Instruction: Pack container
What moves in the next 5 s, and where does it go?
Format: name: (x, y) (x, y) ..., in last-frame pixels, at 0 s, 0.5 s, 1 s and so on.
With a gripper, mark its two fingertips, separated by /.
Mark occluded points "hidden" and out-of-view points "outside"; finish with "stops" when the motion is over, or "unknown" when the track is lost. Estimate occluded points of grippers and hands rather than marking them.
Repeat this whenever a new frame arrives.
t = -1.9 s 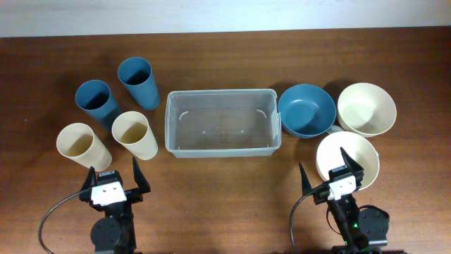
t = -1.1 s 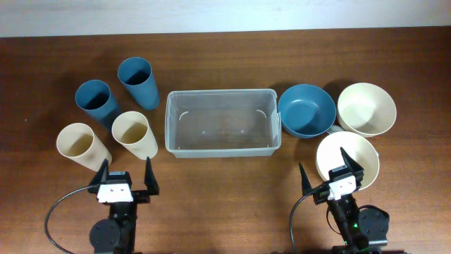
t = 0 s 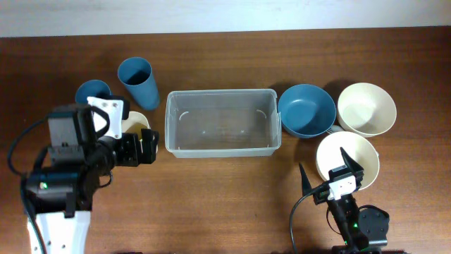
cream cup: (135, 135) (135, 135) (135, 135) (135, 135) (135, 135) (135, 135) (133, 136) (131, 138) (133, 129) (144, 106) (165, 93)
robot's left gripper: (119, 134)/(158, 135) (135, 148)/(171, 149) (126, 133)/(164, 131) (125, 123)/(161, 123) (140, 129)/(161, 130) (140, 134)/(157, 135) (147, 134)/(147, 134) (147, 134)/(147, 134) (148, 125)/(148, 125) (164, 107)/(164, 107) (184, 94)/(184, 94)

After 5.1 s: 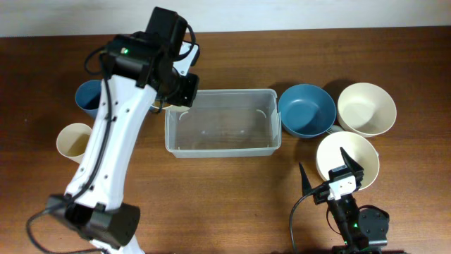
cream cup: (170, 92) (186, 103) (183, 98) (183, 102) stops
robot's left gripper: (186, 96)/(186, 96) (202, 105)/(202, 105) (196, 101)/(196, 101) (198, 107)/(198, 107) (194, 107)/(201, 109) (192, 107)/(199, 109) (187, 95)/(202, 100) (175, 82)/(193, 88) (87, 139)/(124, 136) (76, 151)/(115, 142) (71, 138)/(110, 126)

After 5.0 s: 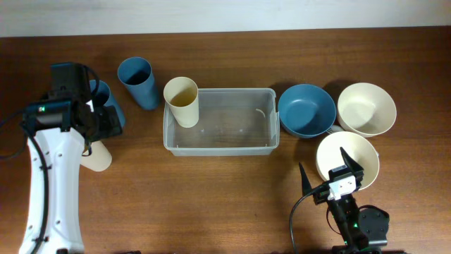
cream cup: (84, 146) (84, 146) (87, 150) (95, 161) (118, 134) (145, 98) (167, 71) (172, 84) (178, 92) (181, 97) (185, 97)
robot's left gripper: (71, 138)/(110, 126) (87, 141)/(120, 133) (106, 139)/(106, 139) (110, 152)/(110, 152) (130, 124)/(130, 124) (161, 83)/(161, 83) (183, 74)/(183, 74) (181, 88)/(181, 88) (189, 90)/(189, 90) (186, 93)/(187, 93) (179, 90)/(190, 93)

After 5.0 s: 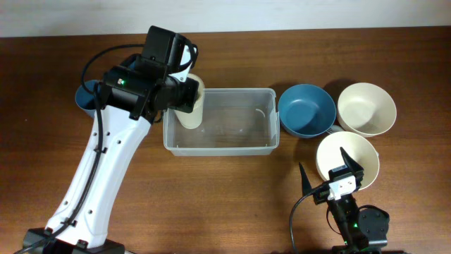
blue cup: (100, 105) (100, 105) hidden hidden hidden (100, 105) (100, 105) (100, 105) (101, 112) (93, 114) (88, 81)
robot's left gripper: (179, 90)/(190, 93) (174, 86)/(185, 89) (162, 88)/(174, 91) (146, 91)/(174, 96) (77, 93)/(108, 86) (95, 98)/(120, 95) (106, 96)/(119, 96) (103, 103)/(114, 103) (111, 108)/(113, 108) (107, 105)/(107, 105) (121, 79)/(121, 79)

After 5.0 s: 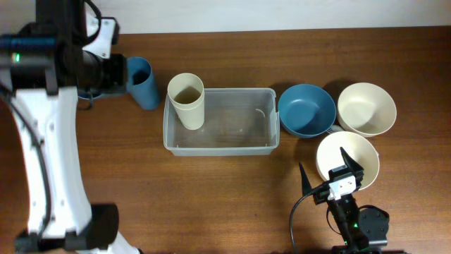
blue cup: (88, 81) (144, 112) (170, 127) (175, 130) (177, 132) (179, 132) stops
robot's left gripper: (121, 79)/(121, 79) (183, 129)/(183, 129) (187, 132)/(187, 132) (187, 130)/(187, 130) (188, 133)/(188, 133) (190, 135)/(191, 135) (186, 134)/(201, 140) (185, 131)/(202, 138) (181, 119)/(199, 125) (139, 96)/(166, 103) (61, 80)/(99, 77)

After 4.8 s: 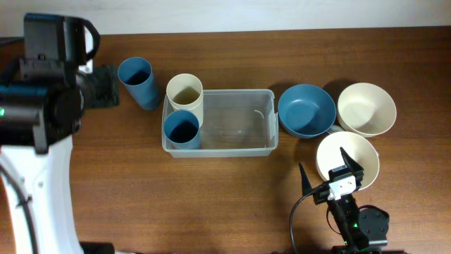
blue cup: (139, 83) (139, 83) (139, 83) (139, 83) (139, 84) (139, 85) (129, 92) (116, 91) (117, 79) (125, 80) (147, 100)
robot's left gripper: (70, 84)/(111, 83) (76, 71)/(112, 72) (100, 73)/(132, 81) (124, 72)/(148, 87) (138, 88)/(158, 102) (145, 89)/(145, 89) (142, 88)/(142, 88) (129, 84)/(129, 84) (141, 74)/(141, 74) (138, 82)/(138, 82) (175, 117)/(175, 117)

